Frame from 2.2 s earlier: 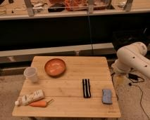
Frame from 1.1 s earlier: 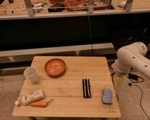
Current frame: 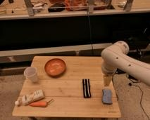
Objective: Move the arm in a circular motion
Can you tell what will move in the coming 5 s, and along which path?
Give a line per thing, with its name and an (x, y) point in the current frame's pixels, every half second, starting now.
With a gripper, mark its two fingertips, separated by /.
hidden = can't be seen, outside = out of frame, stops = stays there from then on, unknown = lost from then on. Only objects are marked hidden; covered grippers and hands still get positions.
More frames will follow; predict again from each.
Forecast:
robot's right gripper: (105, 86)/(101, 70) (98, 88)/(94, 71) (96, 92)/(92, 74) (87, 91)/(83, 73) (80, 89)/(76, 72) (77, 88)/(73, 71) (75, 85)/(71, 69) (75, 81)/(71, 66) (77, 79)/(74, 64) (81, 78)/(78, 64) (85, 80)/(83, 65)

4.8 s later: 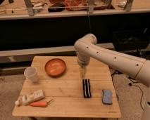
robot's right gripper: (81, 79)/(79, 64) (89, 80)/(87, 66) (92, 83)/(91, 68) (93, 85)/(91, 70) (94, 86)/(92, 71) (93, 87)/(91, 72) (92, 89)/(90, 73) (90, 92)/(87, 76) (87, 93)/(82, 77) (82, 93)/(76, 77) (78, 90)/(71, 75)

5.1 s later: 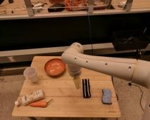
robot's right gripper: (77, 89)/(71, 75) (74, 87)/(68, 73) (73, 83)/(67, 69) (76, 79)/(71, 65) (82, 75)/(78, 63) (84, 77)/(81, 64) (89, 80)/(86, 66) (91, 83)/(89, 69) (92, 86)/(89, 71) (92, 89)/(88, 74) (91, 92)/(86, 76)

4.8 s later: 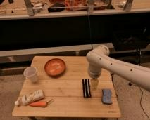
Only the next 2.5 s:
robot's right gripper: (93, 91)/(88, 76) (92, 93)/(85, 78) (85, 94)/(78, 79) (81, 92)/(73, 78) (77, 89)/(68, 76) (76, 86)/(68, 73)

